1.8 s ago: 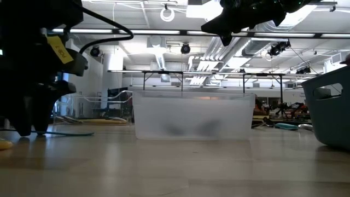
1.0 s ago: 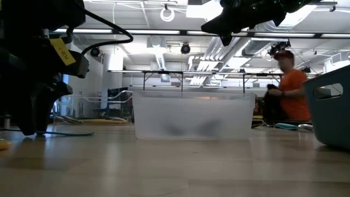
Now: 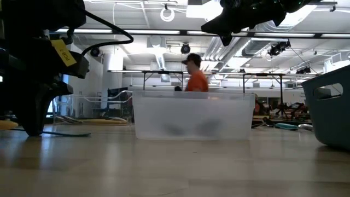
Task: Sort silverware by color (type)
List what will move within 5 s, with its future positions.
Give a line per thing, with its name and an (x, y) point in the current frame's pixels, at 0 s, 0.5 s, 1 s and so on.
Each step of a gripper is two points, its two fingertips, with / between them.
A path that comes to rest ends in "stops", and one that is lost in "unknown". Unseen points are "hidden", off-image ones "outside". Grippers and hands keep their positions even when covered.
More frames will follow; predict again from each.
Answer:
dark teal spoon: (42, 132) (34, 111) (86, 23) (97, 2) (108, 18) (117, 25) (140, 30) (160, 32) (167, 34) (173, 36) (174, 37)
yellow-handled utensil: (5, 125) (11, 140) stops
robot's left gripper: (32, 134)/(32, 134) (35, 109)/(35, 109) (104, 18)/(104, 18) outside (118, 9)/(118, 9) (120, 15)/(120, 15) (149, 19)/(149, 19) (165, 21)/(165, 21) (171, 26)/(171, 26) (178, 25)/(178, 25) (178, 27)/(178, 26)
robot's right gripper: (202, 30)/(202, 30) (202, 30)/(202, 30) (202, 29)/(202, 29) (202, 28)/(202, 28) (200, 23)/(200, 23) (198, 20)/(198, 20) (178, 17)/(178, 17) (177, 16)/(177, 22) (175, 8)/(175, 23) (174, 12)/(175, 24) (175, 25)/(175, 25)

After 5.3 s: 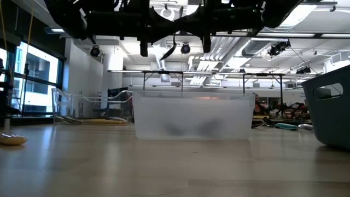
dark teal spoon: (174, 37) (179, 42) (186, 38) (193, 34) (201, 31) (198, 68) (196, 106) (195, 115) (194, 123) (194, 126) (194, 128)
robot's left gripper: (178, 28)/(179, 26) (169, 37)/(170, 29) (135, 26)/(134, 17) (126, 14)/(126, 13) (126, 15)/(126, 15) (127, 16)/(127, 16) (127, 19)/(127, 19) stops
robot's right gripper: (175, 25)/(175, 26) (179, 30)/(179, 30) (199, 31)/(199, 31) (196, 19)/(196, 19) (196, 17)/(196, 17) (184, 38)/(184, 38) (180, 98)/(180, 98) (180, 112)/(180, 112) (180, 112)/(181, 113) (174, 98)/(179, 103) (200, 52)/(202, 57)

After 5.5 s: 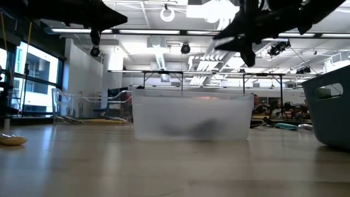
robot's left gripper: (127, 20)/(127, 20) (127, 5)/(127, 5) stops
robot's right gripper: (213, 41)/(214, 48) (206, 4)/(206, 11) (207, 2)/(206, 9) (207, 3)/(206, 9) (207, 4)/(207, 4) (207, 3)/(207, 3) (207, 3)/(207, 3) (207, 3)/(207, 3) (207, 5)/(207, 5) (207, 20)/(207, 20) (230, 67)/(232, 68)

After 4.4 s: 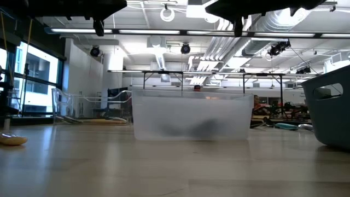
metal spoon with green handle: (249, 125) (249, 125) (249, 125) (249, 125) (249, 125) (241, 107) (230, 84) (220, 62) (217, 42) (202, 24) (170, 16)
robot's left gripper: (127, 4)/(127, 4) (127, 5)/(127, 5) (127, 5)/(127, 5) (127, 5)/(127, 5) (127, 8)/(127, 8) (127, 9)/(127, 9) (127, 9)/(127, 9) (127, 9)/(127, 9) (127, 9)/(127, 9) (128, 9)/(128, 9) (136, 5)/(136, 5)
robot's right gripper: (205, 10)/(205, 10) (231, 59)/(232, 60) (228, 102)/(237, 104) (230, 121)/(240, 122) (234, 126)/(243, 127) (240, 128)/(242, 128) (238, 119)/(239, 119) (219, 63)/(219, 63) (214, 42)/(214, 43) (198, 20)/(199, 21) (167, 10)/(167, 11)

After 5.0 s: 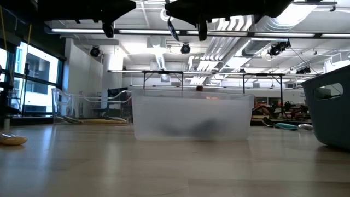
metal spoon with green handle: (170, 16) (168, 15) (168, 15) (182, 14) (227, 14) (266, 16) hidden hidden hidden hidden hidden
robot's left gripper: (136, 5)/(136, 5) (139, 7)/(139, 7) (139, 8)/(139, 7) (139, 8)/(139, 8) (139, 9)/(139, 9) (139, 11)/(139, 11) (139, 14)/(139, 14) stops
robot's right gripper: (167, 10)/(167, 11) (166, 8)/(166, 9) (166, 8)/(166, 9) (166, 6)/(166, 8) (228, 8)/(228, 10) (260, 19)/(260, 20) outside outside outside outside outside

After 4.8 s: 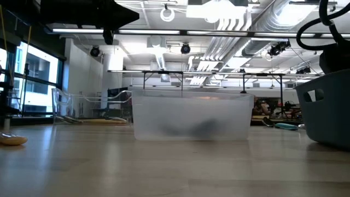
robot's right gripper: outside outside outside outside outside outside/(338, 27) (349, 9)/(348, 10) outside (229, 17)/(229, 17) (213, 21)/(213, 21) (213, 16)/(213, 16)

